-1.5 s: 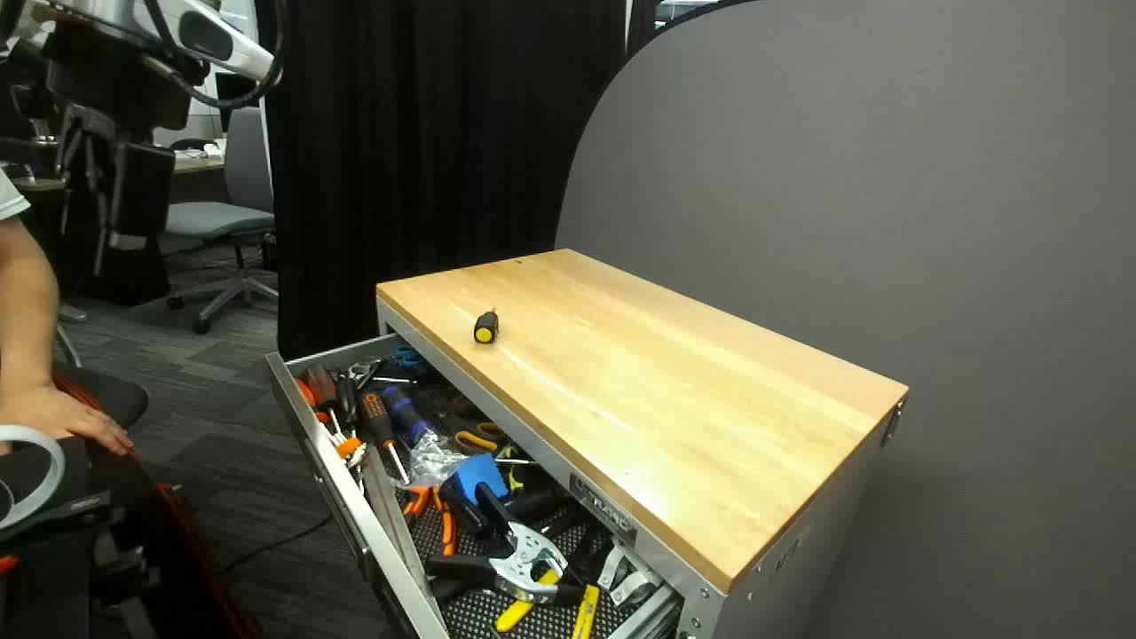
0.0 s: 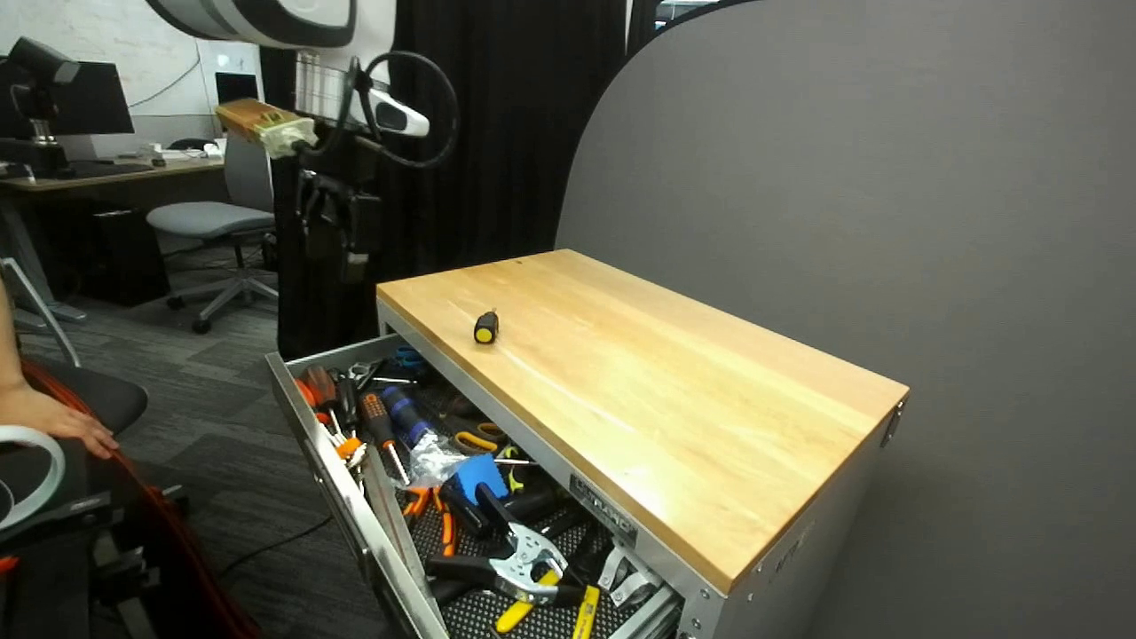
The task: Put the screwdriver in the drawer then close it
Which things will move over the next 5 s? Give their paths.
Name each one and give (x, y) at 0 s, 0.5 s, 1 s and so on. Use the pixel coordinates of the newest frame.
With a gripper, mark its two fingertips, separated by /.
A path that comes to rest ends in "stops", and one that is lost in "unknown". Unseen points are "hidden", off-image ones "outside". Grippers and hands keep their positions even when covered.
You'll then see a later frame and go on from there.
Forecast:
black and yellow stubby screwdriver: (486, 327) (486, 327) (486, 327) (485, 326) (481, 323) (467, 322) (400, 328) (341, 363) (325, 384) hidden hidden
gripper: (350, 280)/(316, 258) (456, 301)/(422, 284) (507, 307)/(472, 292) (506, 327)/(472, 311) (498, 330)/(481, 322) (493, 331)/(481, 324) (422, 333)/(411, 326) (354, 371)/(343, 362) (341, 388)/(311, 366) (303, 411)/(262, 377) (278, 435)/(258, 411)

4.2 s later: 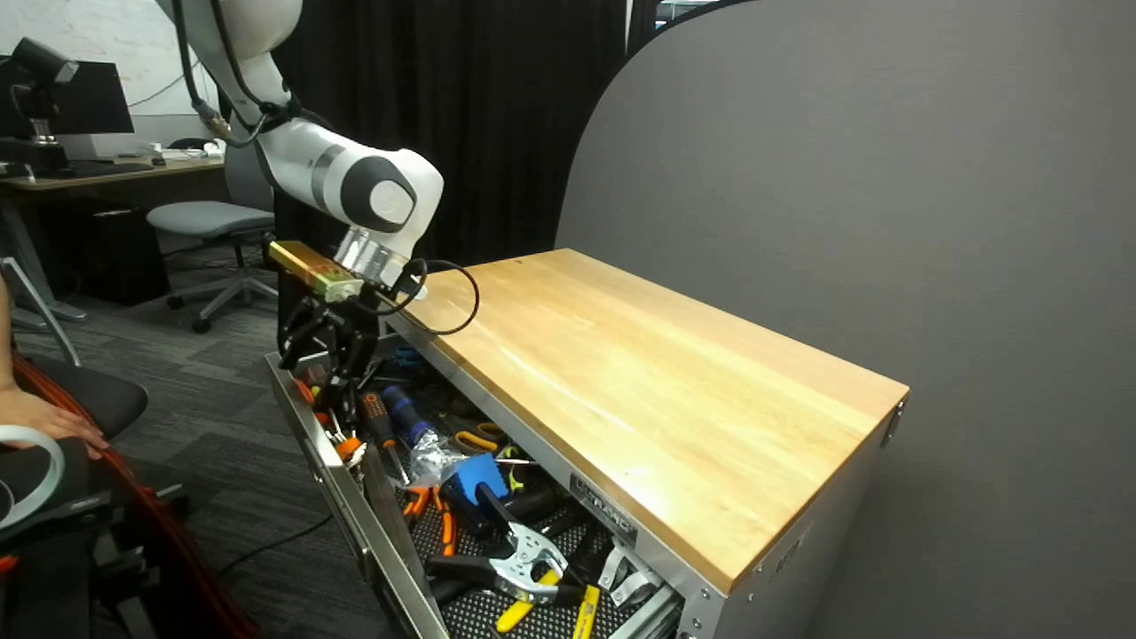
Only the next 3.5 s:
black and yellow stubby screwdriver: (325, 387) hidden hidden (364, 380) hidden hidden hidden hidden
metal tool drawer: (458, 497) (458, 497) (460, 496) (477, 490) (499, 480) (517, 468) stops
gripper: (326, 396)/(289, 369) (295, 420)/(257, 385) (276, 436)/(266, 422) (291, 411)/(290, 409) (346, 391)/(345, 389) (406, 377)/(404, 375) (403, 376)/(397, 369) (372, 305)/(344, 289)

